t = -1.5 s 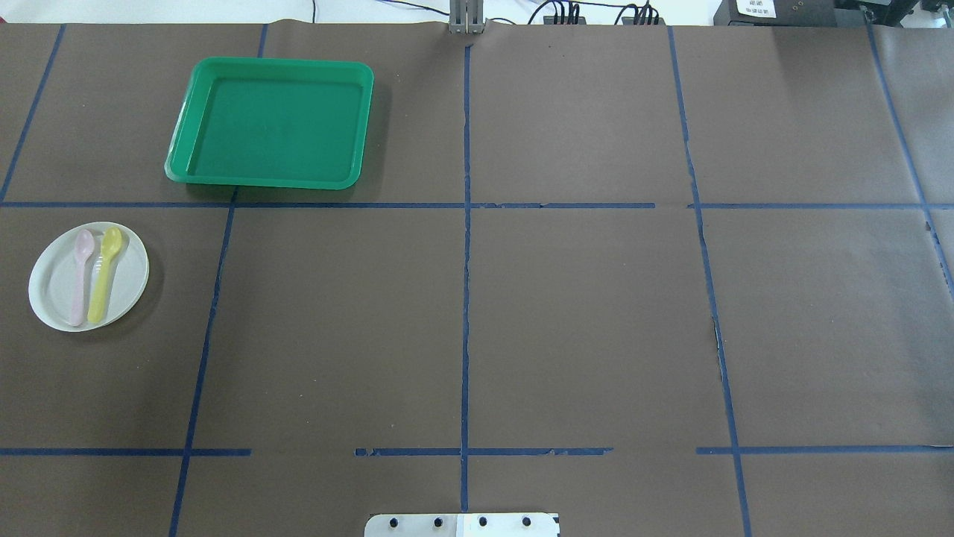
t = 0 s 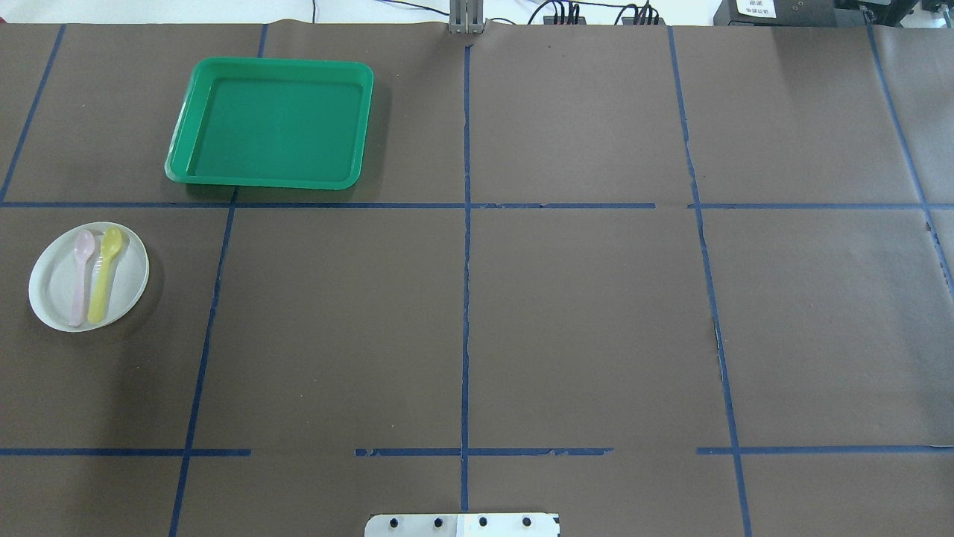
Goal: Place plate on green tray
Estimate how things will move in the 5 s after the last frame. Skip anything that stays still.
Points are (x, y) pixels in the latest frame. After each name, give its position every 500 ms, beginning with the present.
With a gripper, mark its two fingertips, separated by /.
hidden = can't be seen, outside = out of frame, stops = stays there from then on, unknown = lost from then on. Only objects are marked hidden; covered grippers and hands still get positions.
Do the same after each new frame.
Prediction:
white plate: (88, 276) (88, 276) (88, 276) (90, 278) (109, 306) (181, 232) (235, 150) (258, 105) (265, 108) (274, 119) (274, 119)
pink plastic spoon: (81, 273) (81, 273) (81, 273) (82, 275) (101, 301) (171, 229) (224, 149) (246, 105) (256, 107) (269, 117) (270, 118)
yellow plastic spoon: (104, 272) (104, 272) (104, 272) (106, 274) (125, 306) (196, 231) (249, 148) (270, 102) (278, 104) (290, 114) (291, 115)
black robot gripper: outside (27, 253)/(22, 259) (61, 277)/(54, 281) (56, 282)/(51, 286) (68, 297)/(62, 302) (136, 233)/(130, 236) (189, 154)/(185, 158) (213, 113)/(208, 117) (211, 109)/(188, 119) (207, 109)/(159, 128) (22, 85)/(0, 101)

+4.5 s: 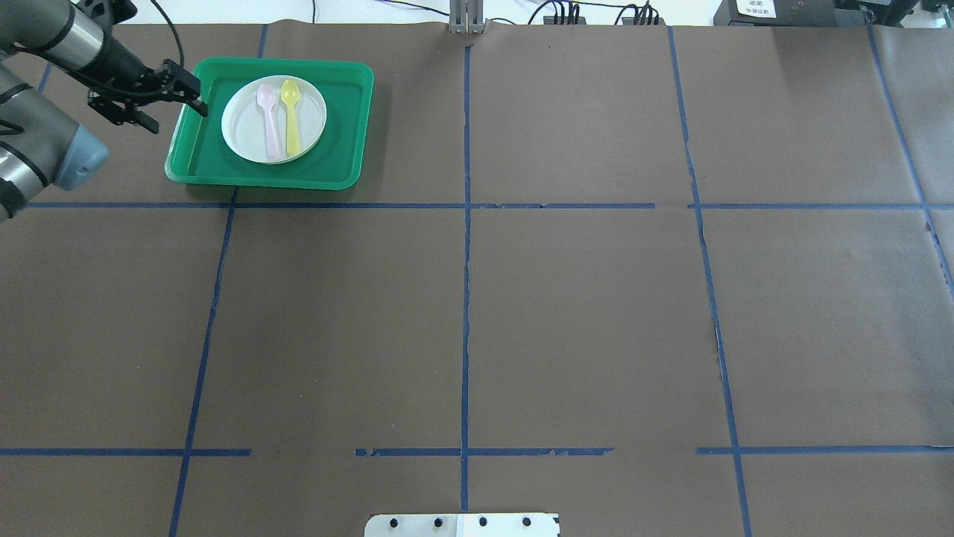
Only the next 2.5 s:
black robot gripper: (207, 109)/(158, 128) (22, 85)/(0, 101) outside outside outside outside

